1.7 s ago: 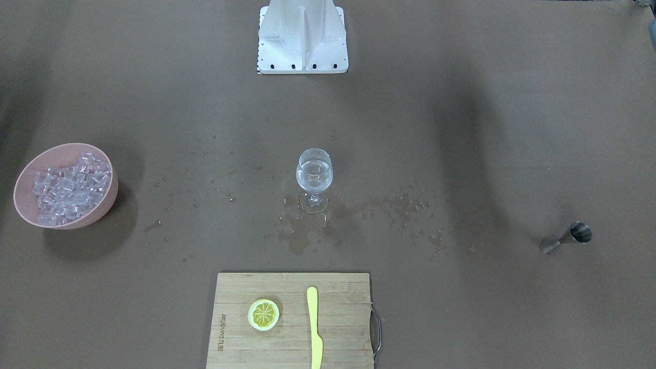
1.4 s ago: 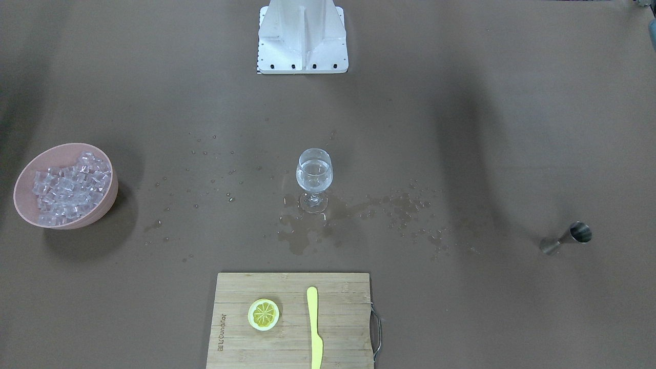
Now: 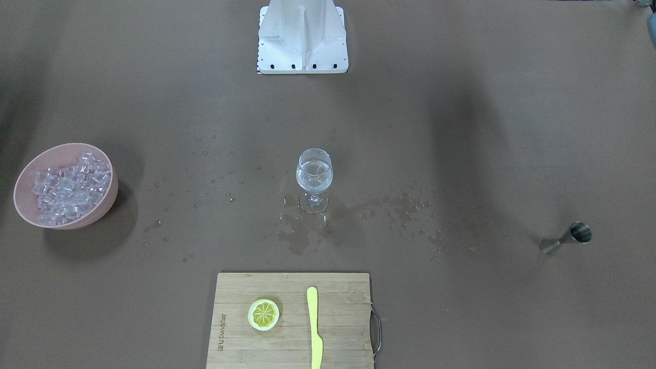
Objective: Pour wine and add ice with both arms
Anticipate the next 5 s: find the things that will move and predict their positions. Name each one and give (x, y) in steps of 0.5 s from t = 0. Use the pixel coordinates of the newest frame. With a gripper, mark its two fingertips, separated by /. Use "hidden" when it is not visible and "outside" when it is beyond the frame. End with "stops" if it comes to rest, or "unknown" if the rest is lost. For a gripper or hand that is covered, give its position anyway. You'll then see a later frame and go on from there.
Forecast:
robot's left gripper: outside (654, 165)/(611, 155) (638, 173)/(597, 160) (637, 181)/(599, 171) (618, 195)/(580, 188) (601, 209)/(563, 204) (594, 227)/(556, 224) (597, 239)/(558, 238) (586, 239)/(549, 238) (579, 244)/(543, 243) (577, 245)/(542, 244)

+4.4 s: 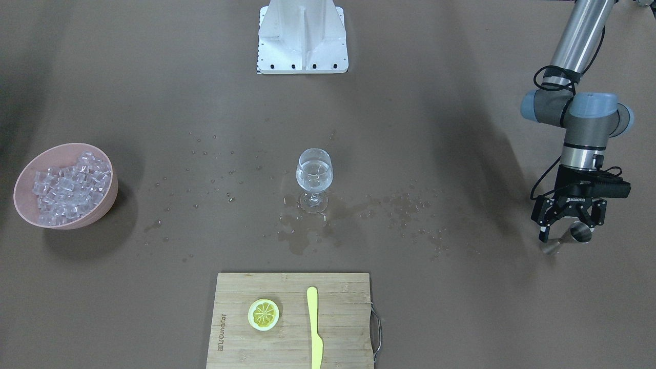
steel jigger: (567, 238) (567, 238) (567, 238) (568, 239) (568, 240) (568, 241) (560, 241) (534, 237) (508, 233) (482, 229) (478, 225)
robot's left gripper: (580, 243)/(544, 242) (577, 245)/(542, 244) (576, 248)/(541, 247) (571, 252)/(549, 251) (574, 253)/(552, 253) (571, 256)/(560, 256) (562, 257)/(551, 256) (538, 254)/(526, 252) (489, 248)/(478, 243) (476, 247)/(465, 241) (473, 245)/(462, 240)

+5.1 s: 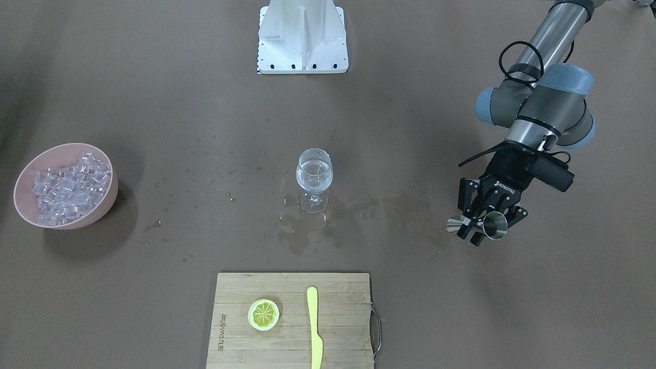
steel jigger: (478, 224) (456, 212) (434, 199) (414, 190) (395, 183) (376, 177) (362, 174) (350, 171) (348, 168) (352, 165) (353, 165)
robot's left gripper: (472, 245)/(461, 239) (461, 241)/(450, 234) (439, 228)/(426, 220) (397, 207)/(385, 200) (385, 206)/(373, 201) (374, 196)/(363, 193) (349, 186)/(340, 184) (347, 188)/(340, 186) (349, 182)/(343, 181) stops

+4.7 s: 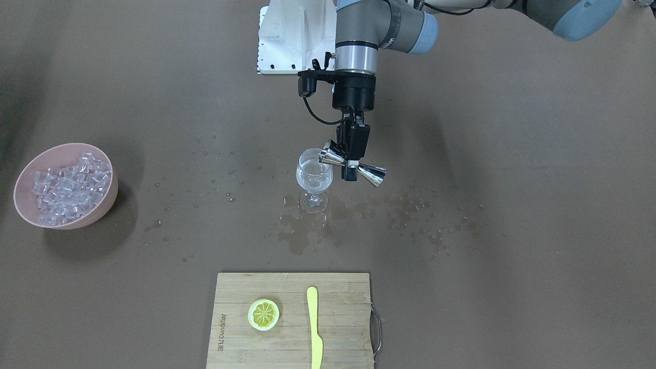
steel jigger: (352, 165) (353, 165) (366, 167) (388, 170) (409, 173) (475, 196) (536, 223) (560, 241) (572, 242) (577, 243) (581, 244)
robot's left gripper: (351, 182)/(348, 180) (350, 181)/(348, 180) (352, 182)/(352, 181) (350, 181)/(350, 180) (394, 188)/(386, 187) (488, 215)/(474, 214) (545, 242)/(531, 241) (562, 260)/(548, 259) (577, 260)/(564, 259) (590, 262)/(578, 262) (588, 261)/(576, 261)

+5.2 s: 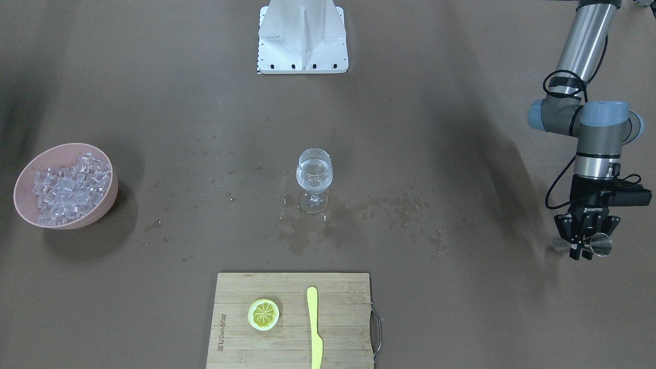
steel jigger: (583, 245) (583, 240) (583, 235) stops
robot's left gripper: (586, 259)/(575, 260) (586, 257)/(575, 257) (589, 252)/(579, 252) (597, 245)/(576, 245) (608, 232)/(573, 232) (596, 203)/(563, 199) (639, 189)/(610, 185) outside/(641, 172) outside/(647, 171) outside/(651, 174) outside/(653, 178)
robot's right gripper: outside outside outside outside outside outside outside outside (67, 164)/(26, 173) (72, 155)/(33, 161) (76, 179)/(35, 183)

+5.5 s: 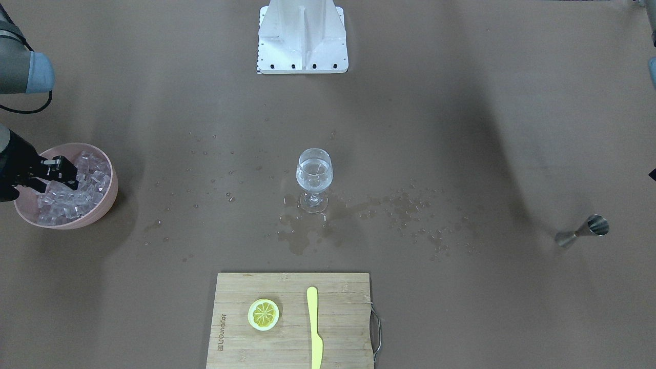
clear ice cube: (75, 187) (77, 185) (79, 184) (140, 175) (221, 163) (302, 151) (310, 152) (312, 155) (312, 161) (313, 167) (314, 172)
robot's right gripper: (78, 185)/(41, 189) (70, 185)/(61, 186) (79, 181)/(70, 182) (137, 186)/(127, 187) (248, 167)/(238, 167) (314, 151)/(303, 151) (320, 151)/(309, 151) (319, 156)/(309, 156) (329, 154)/(291, 153) (221, 165)/(178, 164) (75, 185)/(29, 183)

